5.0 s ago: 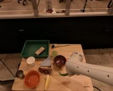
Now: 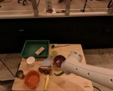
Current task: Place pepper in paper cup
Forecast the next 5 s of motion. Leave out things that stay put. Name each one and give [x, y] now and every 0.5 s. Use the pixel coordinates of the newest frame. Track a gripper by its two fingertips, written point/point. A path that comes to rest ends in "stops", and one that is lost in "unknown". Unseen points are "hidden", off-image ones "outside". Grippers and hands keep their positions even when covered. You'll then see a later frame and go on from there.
green chili pepper: [59, 74] [59, 73] [59, 73] [59, 73] [58, 72] [58, 72] [58, 72] [58, 71] [58, 71] [57, 71] [54, 70]
robot's right gripper: [65, 72]/[64, 71] [64, 71]/[63, 70] [64, 71]/[63, 70] [63, 70]/[62, 69] [63, 70]/[62, 69] [63, 69]/[62, 69] [63, 69]/[62, 68] [63, 69]/[62, 68] [63, 69]/[62, 68] [61, 69]/[60, 68] [58, 68]/[57, 67]

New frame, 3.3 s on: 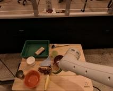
green chili pepper: [58, 72] [58, 71] [58, 71] [55, 71] [53, 70] [51, 70] [49, 69] [47, 69] [45, 68] [43, 68] [42, 67]
robot's right gripper: [63, 69]/[62, 68] [63, 69]/[62, 68] [63, 69]/[62, 68] [59, 68]/[58, 68] [57, 67]/[56, 66] [54, 63]/[53, 63] [52, 62]/[51, 62] [51, 62]/[50, 61] [50, 61]/[49, 60] [48, 61]/[47, 60] [46, 61]/[45, 60]

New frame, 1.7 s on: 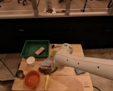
green chili pepper: [54, 70] [52, 70] [50, 70] [48, 69] [47, 69] [45, 68] [43, 68] [41, 67] [39, 67] [37, 66] [35, 66]
robot's right gripper: [58, 68]/[57, 67] [55, 65]/[54, 65] [53, 63]/[52, 63] [52, 62]/[51, 61] [50, 61]/[49, 61] [49, 60]/[48, 60] [47, 60]/[46, 60] [46, 61]/[45, 61] [43, 61]/[42, 61] [40, 62]/[39, 62] [38, 63]/[36, 63]

